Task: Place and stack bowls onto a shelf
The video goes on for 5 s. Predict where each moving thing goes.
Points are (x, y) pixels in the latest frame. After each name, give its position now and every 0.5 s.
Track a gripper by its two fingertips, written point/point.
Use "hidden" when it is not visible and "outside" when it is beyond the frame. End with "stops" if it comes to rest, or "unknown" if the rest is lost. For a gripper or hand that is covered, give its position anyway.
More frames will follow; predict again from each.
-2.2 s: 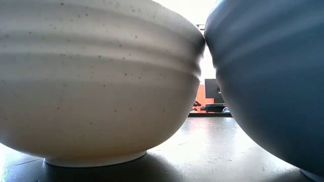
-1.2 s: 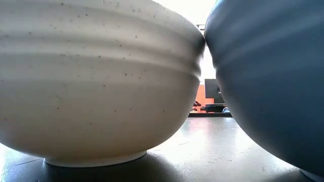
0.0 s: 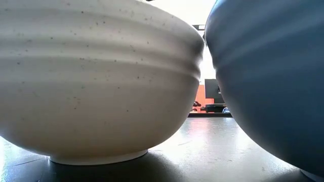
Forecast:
white speckled bowl: (93, 78) (95, 76) (97, 75) (126, 75) (130, 86) (132, 93) (133, 93) stops
left gripper: outside outside (86, 53)/(91, 52) (111, 65)/(114, 64) (117, 82)/(120, 81) (119, 88)/(123, 87) (122, 76)/(125, 74) (124, 64)/(128, 61) (128, 45)/(132, 42) (131, 23)/(136, 19) (132, 18)/(136, 13)

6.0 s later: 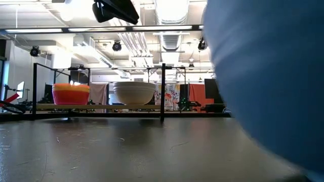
blue ribbed bowl: (281, 74) (244, 65) (207, 57) (182, 37) (175, 13) (167, 9) (164, 10) (162, 15) (156, 30) (144, 48) (135, 64)
left gripper: (135, 24)/(139, 19) (141, 18)/(145, 13) (147, 11)/(151, 7) (150, 8)/(155, 4) outside outside outside (141, 6)/(150, 4) (138, 20)/(143, 18) (129, 39)/(132, 37) (123, 60)/(126, 58)
right gripper: outside outside outside (191, 37)/(193, 40) (183, 9)/(185, 12) (176, 5)/(178, 9) (173, 5)/(175, 8) (171, 6)/(174, 10) (168, 16)/(173, 20) (168, 27)/(175, 31) (192, 31)/(196, 41)

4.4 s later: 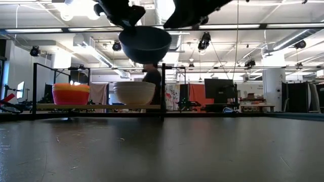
blue ribbed bowl: (145, 44) (137, 61) (136, 73) (137, 83) (136, 86) stops
left gripper: (130, 35)/(134, 33) (124, 56)/(127, 54) (123, 68)/(126, 66) (125, 78)/(128, 76) (125, 82)/(129, 80) (120, 72)/(126, 72) (91, 56)/(97, 51) (47, 23)/(52, 20) outside outside outside
right gripper: (164, 26)/(171, 29) (188, 30)/(192, 39) (206, 40)/(209, 50) (222, 50)/(226, 61) (222, 50)/(226, 61) (222, 50)/(226, 61) (222, 50)/(225, 61) (229, 59)/(232, 68) (240, 74)/(242, 81) (248, 87)/(250, 92) (247, 86)/(249, 92)

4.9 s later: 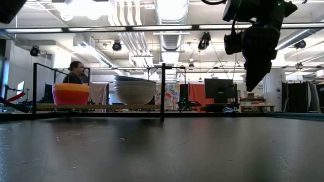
red ribbed bowl: hidden (8, 93) (84, 61) (124, 49) (141, 52) (137, 64) (134, 73) (133, 76) stops
left gripper: outside outside (79, 55)/(82, 51) (123, 44)/(125, 41) (143, 49)/(146, 46) (140, 62)/(142, 60) (136, 70)/(138, 68) (136, 66)/(140, 67) (142, 53)/(148, 54) (152, 39)/(155, 35) (161, 39)/(165, 34)
right gripper: (247, 86)/(249, 92) (247, 86)/(249, 92) (251, 86)/(255, 93) (251, 86)/(255, 93) (251, 86)/(255, 93) (251, 86)/(255, 93) (251, 86)/(255, 93) (254, 85)/(258, 93) (274, 77)/(285, 89) (297, 69)/(316, 84) outside

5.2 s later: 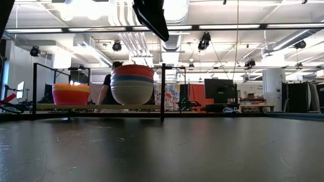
teal green bowl: hidden hidden hidden (322, 54) (285, 33) (247, 13) (221, 1) (212, 1) (196, 1) (194, 2) (198, 3)
left gripper: (165, 42)/(169, 37) (166, 43)/(170, 38) (165, 36)/(169, 32) (164, 8)/(168, 7) outside outside outside outside outside outside outside

